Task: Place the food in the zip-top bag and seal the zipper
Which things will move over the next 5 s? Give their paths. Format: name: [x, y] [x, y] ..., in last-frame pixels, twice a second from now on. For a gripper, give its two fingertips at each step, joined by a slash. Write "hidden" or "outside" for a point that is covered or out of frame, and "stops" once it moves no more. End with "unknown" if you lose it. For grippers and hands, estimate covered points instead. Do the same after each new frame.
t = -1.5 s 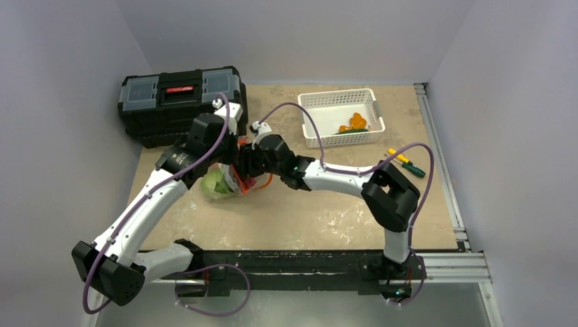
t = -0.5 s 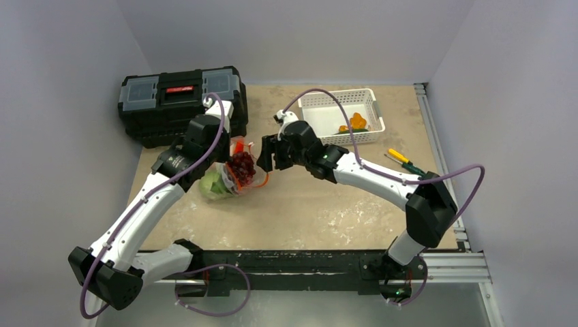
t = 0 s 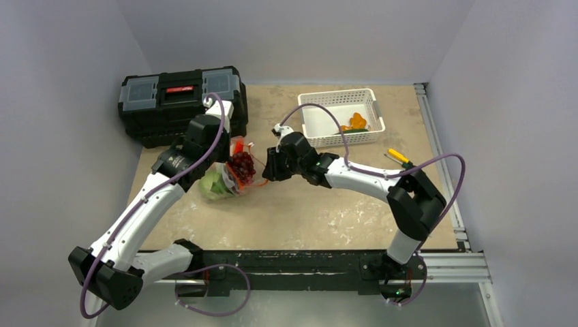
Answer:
clear zip-top bag with orange zipper: [232, 173] [251, 183] [270, 192] [272, 193] [272, 192] [271, 192] [269, 193] [263, 200] [258, 206] stops
bunch of red grapes: [241, 166] [253, 180] [266, 195] [266, 198] [266, 199] [268, 197] [268, 193] [262, 199] [256, 205] stops
robot's left gripper: [227, 146]/[228, 146] [249, 151]/[249, 151] [270, 174]/[271, 174] [264, 175]/[271, 177] [252, 175]/[270, 182] [266, 181]/[285, 194] [266, 180]/[267, 181] [261, 181]/[261, 182] [261, 187]/[261, 188] stops
robot's right gripper: [263, 175]/[268, 173] [259, 161]/[260, 161] [273, 183]/[274, 182] [271, 178]/[271, 178] [271, 179]/[271, 179] [269, 172]/[270, 173] [268, 169]/[269, 170] [295, 145]/[305, 140] [281, 159]/[281, 148] [258, 145]/[272, 144] [251, 158]/[270, 157]

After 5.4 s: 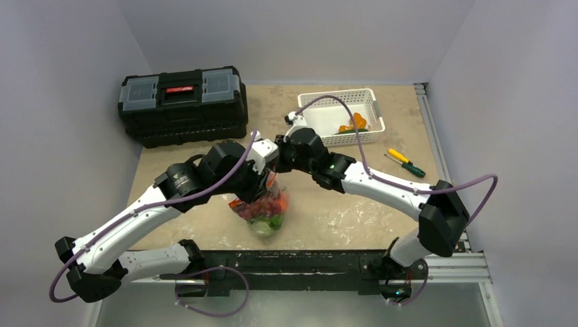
clear zip-top bag with orange zipper: [261, 204] [265, 201] [268, 199] [270, 198] [271, 194] [271, 192] [277, 194] [282, 201] stops
bunch of red grapes: [258, 205] [263, 204] [266, 205] [267, 206] hidden [269, 192] [274, 198] [277, 205] [272, 198] [274, 202] [276, 206]
robot's left gripper: [262, 186]/[267, 191] [238, 162]/[254, 170] [253, 175]/[267, 181] [256, 192]/[270, 200] [254, 197]/[262, 203] [255, 197]/[256, 197] [260, 196]/[261, 197] [260, 196]/[261, 197] [255, 190]/[255, 190] [260, 194]/[260, 194] [264, 186]/[284, 200]
robot's right gripper: [262, 160]/[264, 160] [267, 160]/[268, 160] [271, 156]/[272, 157] [272, 155]/[273, 156] [272, 155]/[273, 156] [268, 153]/[279, 150] [272, 132]/[290, 128] [291, 141]/[318, 145] [296, 149]/[322, 159] [293, 160]/[302, 165] [293, 160]/[296, 163]

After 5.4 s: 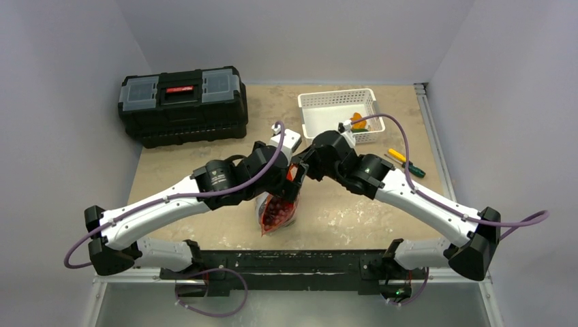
clear zip-top bag with orange zipper: [278, 202] [278, 205] [272, 203] [265, 199] [267, 201] [269, 204] stops
bunch of red grapes: [277, 210] [275, 213] [268, 209] [260, 203] [262, 205] [264, 206] [265, 208] [266, 208] stops
robot's left gripper: [272, 170]/[300, 185] [284, 173]/[299, 180] [282, 176]/[282, 177] [273, 180]/[273, 180] [275, 182]/[275, 183] [275, 179]/[279, 185] [289, 164]/[297, 172] [294, 170]/[296, 172] [290, 170]/[290, 170] [285, 172]/[286, 173] [285, 173]/[286, 174]
robot's right gripper: [292, 159]/[295, 162] [292, 158]/[295, 161] [296, 142]/[316, 150] [292, 180]/[296, 156] [290, 186]/[287, 170] [290, 182]/[289, 180] [291, 184]/[290, 182] [291, 183]/[290, 182] [291, 180]/[291, 179] [292, 182]/[292, 177] [282, 185]/[282, 184]

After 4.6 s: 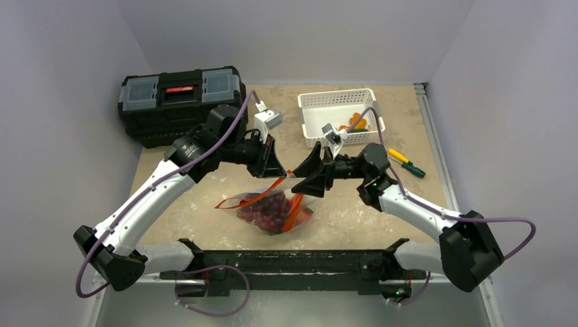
robot's left gripper: [285, 172]/[286, 173] [282, 171]/[288, 177] [280, 183]/[285, 188] [284, 184]/[284, 184] [279, 180]/[279, 180] stops
robot's right gripper: [292, 189]/[289, 175] [282, 185]/[282, 184] [285, 187]/[285, 186] [291, 180]/[291, 179] [289, 182]/[292, 171] [284, 175]/[288, 167] [284, 175]/[287, 170] [283, 172]/[285, 170] [283, 172]/[283, 171] [280, 175]/[280, 173] [279, 176]/[283, 169]

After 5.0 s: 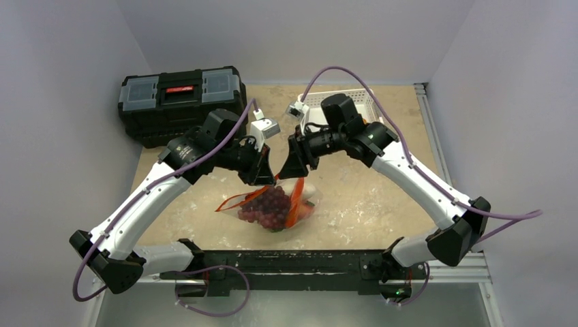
robot's right gripper: [280, 175]/[284, 167] [282, 169]/[286, 164] [279, 171]/[280, 170] [276, 176]/[277, 175] [274, 184]/[275, 180] [287, 178]/[287, 173] [285, 175]/[284, 173] [283, 175]/[283, 174] [284, 176]/[284, 175] [283, 171]/[284, 170] [289, 164]/[289, 163]

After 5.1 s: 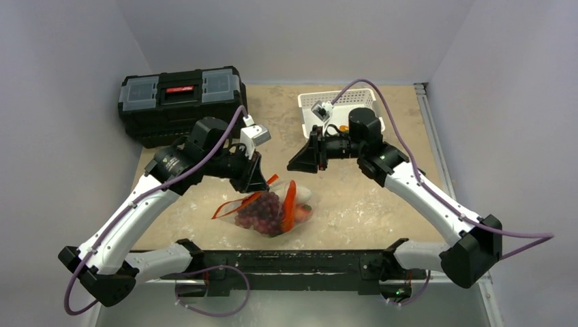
robot's right gripper: [287, 167]/[289, 163] [274, 183]/[275, 179] [276, 172]/[276, 171] [269, 172]/[269, 172] [276, 172]/[276, 171] [299, 153]/[300, 152] [276, 169]/[279, 159] [267, 181]/[266, 177] [265, 177]/[265, 176] [284, 164]/[285, 163] [272, 159]/[274, 153]

